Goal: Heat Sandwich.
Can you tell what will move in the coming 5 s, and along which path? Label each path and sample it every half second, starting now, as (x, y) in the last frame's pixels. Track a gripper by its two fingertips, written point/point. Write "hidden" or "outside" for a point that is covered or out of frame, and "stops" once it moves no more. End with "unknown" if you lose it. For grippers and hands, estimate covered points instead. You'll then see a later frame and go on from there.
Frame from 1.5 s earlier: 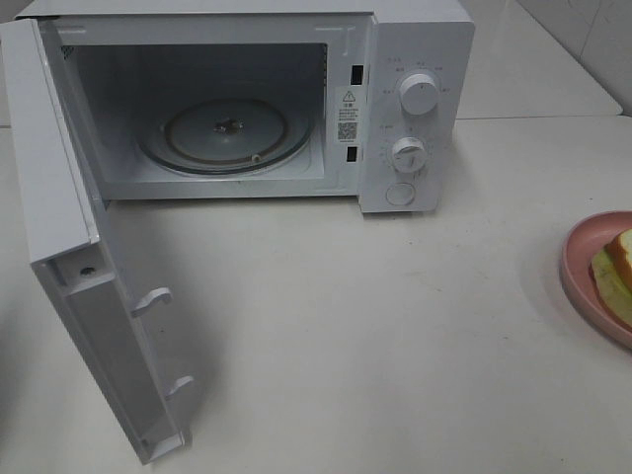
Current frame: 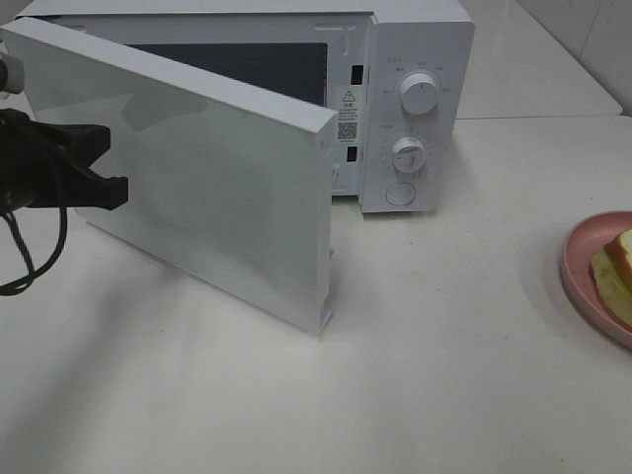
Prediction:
white microwave door: (184, 171) (194, 143) (201, 124) (199, 120) stops
black robot gripper: (109, 138)/(126, 191) (172, 122)/(202, 164) (235, 112)/(278, 146) (285, 114)/(336, 148) (318, 120)/(368, 153) (328, 121)/(377, 154) (312, 116)/(363, 148) (336, 164)/(357, 200) (322, 254)/(334, 289) (199, 344)/(264, 368) (55, 305)/(138, 310)

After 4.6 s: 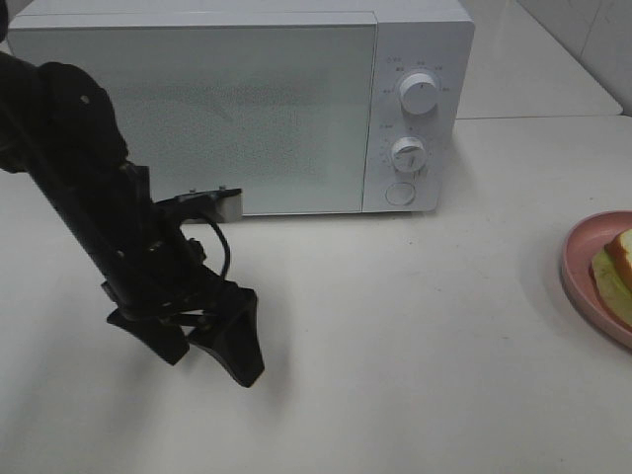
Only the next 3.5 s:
black robot gripper: (175, 362)/(250, 384) (26, 290)/(111, 291) outside outside outside outside outside outside

